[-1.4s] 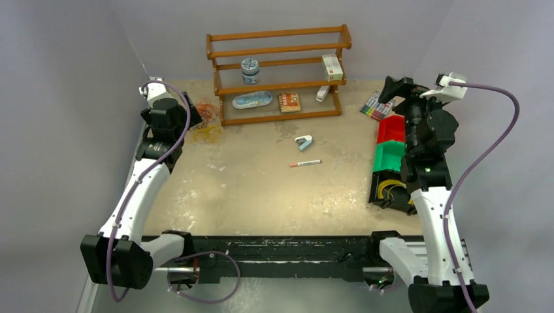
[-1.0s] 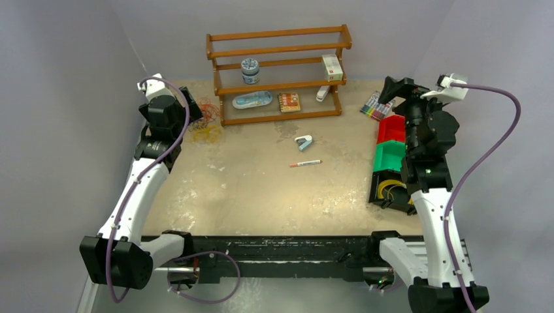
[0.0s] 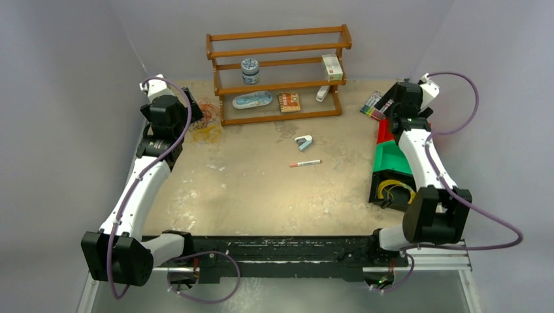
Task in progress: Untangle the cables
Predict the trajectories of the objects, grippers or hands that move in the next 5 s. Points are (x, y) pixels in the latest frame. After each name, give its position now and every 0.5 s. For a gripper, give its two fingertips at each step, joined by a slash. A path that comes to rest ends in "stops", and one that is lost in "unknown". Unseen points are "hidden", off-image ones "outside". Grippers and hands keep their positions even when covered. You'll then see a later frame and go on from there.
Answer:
red bin: (396, 131) (396, 131) (396, 131) (396, 131) (387, 131) (358, 134) (331, 137) (306, 144) (288, 150) (284, 151) (283, 150)
green bin: (396, 160) (396, 160) (396, 160) (396, 160) (393, 159) (375, 159) (355, 160) (334, 161) (319, 161) stops
black bin: (397, 191) (397, 191) (397, 191) (397, 191) (401, 189) (395, 186) (381, 182) (363, 178) (351, 173) stops
coiled yellow cable: (396, 193) (396, 193) (396, 193) (396, 193) (397, 192) (393, 189) (380, 184) (362, 181) (349, 177) (346, 175) (346, 174)
small blue and white stapler: (304, 143) (304, 143) (304, 143) (304, 143) (304, 143) (304, 143) (299, 143) hidden hidden (261, 146) (261, 146)
robot's right gripper: (386, 104)/(406, 120) (382, 117)/(403, 129) (372, 121)/(393, 130) (366, 121)/(386, 128) (347, 125)/(368, 129) (320, 133)/(341, 132) (291, 146)/(311, 141) (272, 160)/(289, 149) (253, 178)/(266, 162) (261, 149)/(281, 136) (317, 134)/(341, 142)

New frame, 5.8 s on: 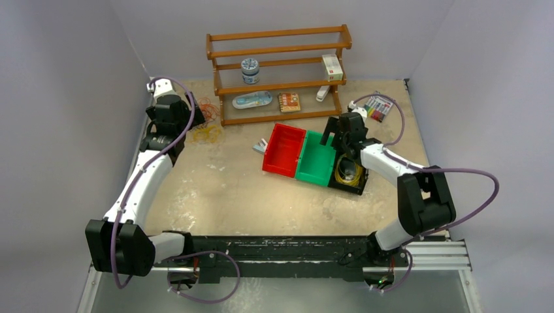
green bin: (317, 159) (322, 153) stops
black bin: (351, 168) (356, 155) (357, 150) stops
coiled yellow cable: (349, 170) (353, 157) (354, 152) stops
thin yellow cable: (206, 133) (206, 133) (206, 133) (206, 133) (206, 133) (206, 134) (209, 144) (215, 165) (217, 184) (220, 191) (219, 189)
thin orange cable: (205, 113) (205, 113) (205, 113) (205, 113) (205, 113) (205, 116) (209, 127) (218, 145) (229, 158) (241, 169) (240, 169)
thin dark blue cable: (197, 118) (197, 118) (197, 118) (197, 118) (197, 118) (198, 120) (203, 132) (211, 151) (220, 166) (229, 174) (229, 173)
robot's left gripper: (172, 121)/(197, 112) (171, 121)/(195, 112) (176, 123)/(201, 114) (171, 107)/(193, 95) (183, 106)/(203, 95) (192, 112)/(202, 107) (199, 129)/(202, 127) (210, 151)/(212, 151) (221, 164)/(222, 164) (220, 170)/(231, 166) (194, 167)/(213, 156)
robot's right gripper: (324, 138)/(346, 145) (322, 123)/(344, 125) (322, 117)/(346, 116) (315, 125)/(337, 121) (314, 126)/(335, 122) (311, 130)/(332, 125) (310, 131)/(331, 126) stops

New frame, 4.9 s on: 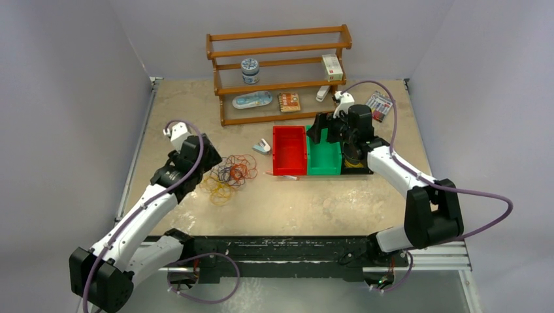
thin dark blue cable: (229, 173) (231, 172) (238, 171) stops
robot's left gripper: (196, 164)/(214, 153) (204, 182)/(222, 169) (221, 170)/(236, 164) (211, 160)/(228, 153) (212, 176)/(226, 170) (219, 179)/(230, 174) (221, 180)/(228, 178) (221, 166)/(221, 166) (212, 169)/(221, 165) (218, 182)/(229, 177) (219, 168)/(220, 168)
robot's right gripper: (308, 132)/(328, 127) (306, 129)/(326, 125) (306, 129)/(326, 124) (311, 122)/(332, 117) (309, 123)/(330, 118) stops

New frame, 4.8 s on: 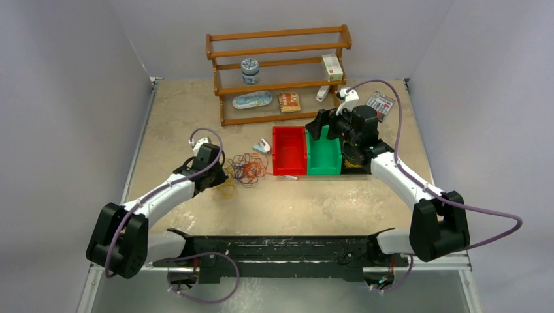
thin yellow cable: (224, 185) (222, 169) (224, 156) (232, 145) (241, 143) (242, 143) (243, 143) (247, 144) (247, 144) (251, 144) (262, 133)
robot's left gripper: (222, 177)/(223, 177) (212, 152)/(213, 152) (216, 128)/(217, 128) (233, 117)/(234, 117) (249, 116)/(250, 117) (252, 116)/(252, 117) (249, 116)/(254, 117) (248, 110)/(260, 114) (254, 106)/(266, 112) (273, 114)/(278, 117) (277, 140)/(278, 140)
robot's right gripper: (307, 125)/(327, 120) (307, 125)/(327, 120) (310, 120)/(331, 115) (295, 125)/(312, 111) (268, 126)/(279, 108) (260, 126)/(265, 119) (267, 114)/(267, 114) (271, 102)/(271, 102) (270, 101)/(270, 101) (270, 102)/(270, 102) (290, 83)/(290, 83)

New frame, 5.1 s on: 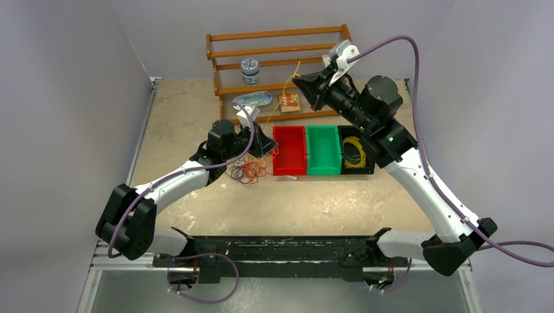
thin yellow cable: (265, 130) (283, 112) (308, 104) (341, 100) (358, 104) (352, 109) (327, 120) (323, 129) (335, 135) (347, 141) (355, 144)
robot's left gripper: (277, 143)/(278, 143) (277, 145)/(278, 145) (278, 145)/(279, 146) (279, 136)/(279, 136) (278, 134)/(279, 134) (282, 120)/(283, 121) (297, 115)/(297, 115) (317, 124)/(318, 125) (336, 125)/(336, 125) (357, 131)/(358, 132) (368, 131)/(368, 131)
robot's right gripper: (294, 76)/(294, 76) (330, 53)/(330, 53) (374, 46)/(374, 46) (429, 58)/(429, 58) (469, 74)/(469, 74) (447, 75)/(447, 75) (343, 89)/(343, 89) (344, 112)/(344, 112) (367, 117)/(367, 117) (378, 120)/(378, 120) (386, 121)/(386, 121)

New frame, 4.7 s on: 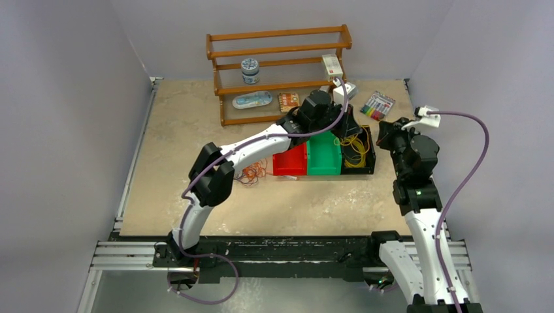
robot's left gripper: (362, 130)/(362, 131) (372, 133)/(372, 134) (368, 136)/(368, 136) (356, 142)/(358, 143) (341, 137)/(352, 142) (313, 116)/(327, 121) (277, 120)/(294, 127) (271, 123)/(288, 130) stops
robot's right gripper: (382, 121)/(382, 121) (387, 121)/(387, 121) (379, 123)/(379, 123) (366, 134)/(366, 134) (370, 135)/(370, 135) (363, 134)/(363, 134) (349, 149)/(349, 149) (350, 138)/(354, 140) (345, 131)/(357, 133) (341, 137)/(349, 137) (344, 134)/(346, 134)

